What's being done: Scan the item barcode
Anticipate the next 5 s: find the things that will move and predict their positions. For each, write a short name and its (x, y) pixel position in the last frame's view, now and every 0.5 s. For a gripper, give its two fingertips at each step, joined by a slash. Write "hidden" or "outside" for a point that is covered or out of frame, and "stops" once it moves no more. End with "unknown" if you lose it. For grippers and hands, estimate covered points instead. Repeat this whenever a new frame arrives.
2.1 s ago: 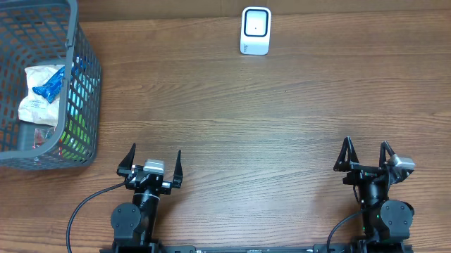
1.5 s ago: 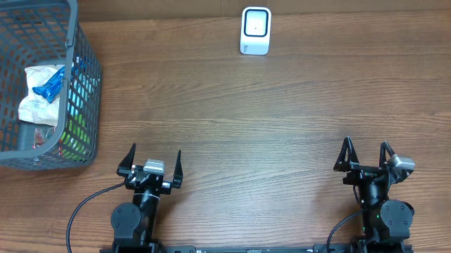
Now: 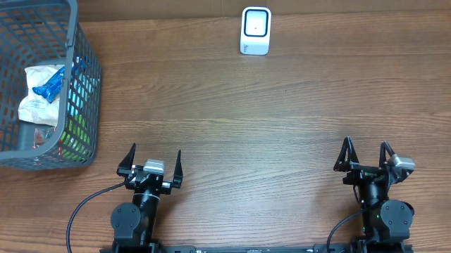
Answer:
robot's left gripper: (137, 145)/(175, 151) (137, 145)/(175, 151) (137, 145)/(175, 151) (138, 145)/(176, 151) (137, 144)/(177, 153) (128, 132)/(172, 143) (116, 97)/(164, 110) (120, 67)/(166, 79) (78, 61)/(126, 58) outside/(22, 79) (3, 124)/(31, 99)
robot's right gripper: (347, 138)/(382, 143) (347, 138)/(382, 143) (347, 138)/(382, 143) (348, 137)/(383, 141) (341, 139)/(378, 138) (355, 141)/(399, 138) (350, 115)/(395, 113) (326, 104)/(363, 104) (320, 104)/(354, 105) (320, 110)/(354, 111) (320, 112)/(355, 114)

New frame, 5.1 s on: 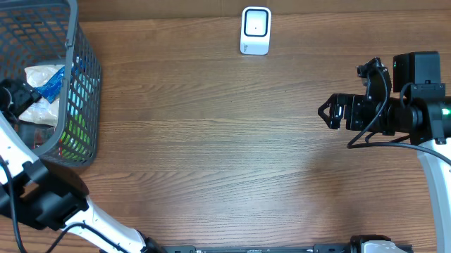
green and clear snack bag: (62, 139) (62, 139) (62, 139) (63, 139) (58, 132) (49, 105) (109, 102) (169, 98) (199, 113) (202, 127) (202, 129)
robot's left gripper: (9, 127)/(36, 104) (35, 146)/(60, 123) (48, 152)/(71, 129) (62, 145)/(64, 143) (64, 139)/(64, 139) (13, 89)/(14, 89) (80, 33)/(80, 33) (172, 68)/(172, 68) (201, 111)/(201, 111) (190, 114)/(209, 115) (136, 32)/(177, 31)

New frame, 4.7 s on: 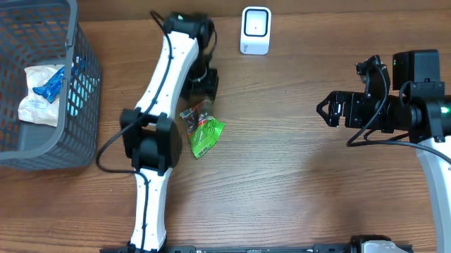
robot's left gripper: (191, 94)/(212, 95) (47, 35)/(97, 22) outside/(15, 48) (18, 90)/(48, 69) (32, 86)/(60, 70) (34, 74)/(63, 60) (61, 86)/(79, 79) (74, 92)/(74, 92) (64, 98)/(83, 87) (72, 97)/(75, 96) (71, 92)/(71, 92)

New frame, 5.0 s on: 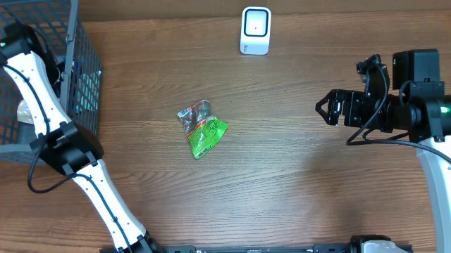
blue snack bar packet: (63, 76) (63, 71) (63, 72) (62, 71) (58, 63) (17, 32) (108, 59) (180, 84) (176, 103) (173, 121) (171, 128)
robot's left gripper: (71, 92)/(71, 92) (46, 80)/(68, 71) (59, 99)/(83, 89) (76, 101)/(77, 100) (62, 76)/(62, 76) (20, 35)/(20, 35) (129, 44)/(130, 44) (179, 103)/(179, 103) (179, 131)/(185, 129) (173, 106)/(189, 103) (27, 43)/(62, 29)
robot's right gripper: (317, 108)/(351, 111) (317, 108)/(351, 110) (317, 107)/(351, 110) (317, 107)/(351, 110) (317, 107)/(351, 110) (319, 102)/(351, 105) (338, 97)/(377, 99) stops

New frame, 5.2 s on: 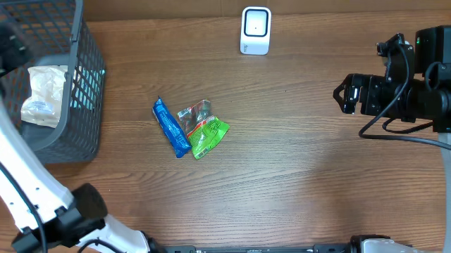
light teal packet: (86, 90) (86, 90) (86, 90) (87, 90) (80, 84) (90, 80) (139, 91) (188, 101) (196, 119) (194, 124) (194, 124)
robot's left gripper: outside/(15, 47) (34, 82)/(58, 69) (74, 91)/(95, 81) (85, 95)/(98, 91) (90, 93)/(91, 92) (42, 43)/(44, 43) (103, 38)/(104, 38) (190, 97)/(191, 97) (187, 120)/(203, 119) (165, 58)/(194, 56) (6, 57)/(51, 36)

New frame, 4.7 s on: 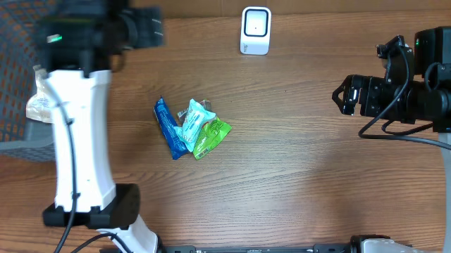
white pouch: (51, 93) (51, 93) (51, 93) (54, 89) (58, 84) (51, 62) (67, 44) (100, 31) (143, 55) (187, 90) (232, 124)
robot's left gripper: (110, 30)/(149, 24) outside/(6, 52) (18, 103)/(48, 85) (38, 106)/(67, 90) (61, 103)/(62, 102) (61, 93)/(65, 91) (18, 49)/(23, 46) (84, 30)/(90, 29) (183, 93)/(187, 93) (212, 134)/(215, 134) (214, 140)/(231, 141)
robot's right gripper: (334, 97)/(374, 102) (334, 98)/(374, 103) (334, 97)/(374, 102) (332, 97)/(371, 102) (330, 98)/(368, 104) (330, 98)/(368, 104) (332, 94)/(367, 99) (353, 104)/(397, 106) (356, 104)/(401, 109) (349, 102)/(391, 108) (348, 100)/(391, 107)

